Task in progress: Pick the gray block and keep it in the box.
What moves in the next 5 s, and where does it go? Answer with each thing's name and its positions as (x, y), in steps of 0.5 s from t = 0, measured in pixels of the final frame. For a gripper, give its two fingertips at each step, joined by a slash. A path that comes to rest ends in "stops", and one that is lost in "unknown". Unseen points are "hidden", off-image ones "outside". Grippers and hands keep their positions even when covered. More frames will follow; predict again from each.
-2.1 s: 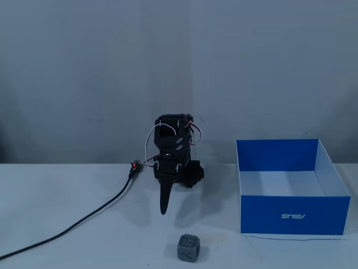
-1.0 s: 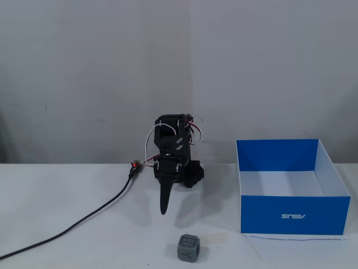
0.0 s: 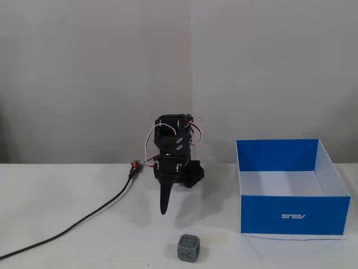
gripper: (167, 215)/(167, 215) (167, 215)/(167, 215) (166, 214)/(166, 214) (167, 213)/(167, 213) (168, 205)/(168, 205) (173, 209)/(173, 209) (184, 212)/(182, 214) (188, 225)/(182, 235) (197, 233)/(190, 247) (195, 242)/(188, 256) (193, 245)/(188, 255)

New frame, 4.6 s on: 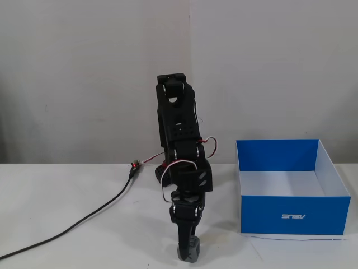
gray block: (189, 248) (189, 245) (198, 234) (230, 200) (266, 165) (278, 154) (277, 157) (264, 171) (252, 186) stops
gripper: (193, 244)/(187, 257) (193, 245)/(188, 254) (200, 237)/(197, 245) (227, 207)/(230, 212) (267, 171)/(276, 171) (273, 163)/(285, 163) (276, 159)/(290, 158) (256, 164)/(257, 164) (189, 185)/(189, 185) (155, 202)/(155, 202) (155, 207)/(155, 207)

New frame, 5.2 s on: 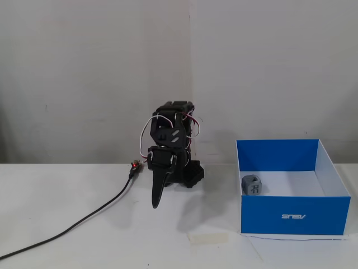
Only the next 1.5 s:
gripper: (158, 208)/(158, 208) (168, 214)/(168, 214) stops

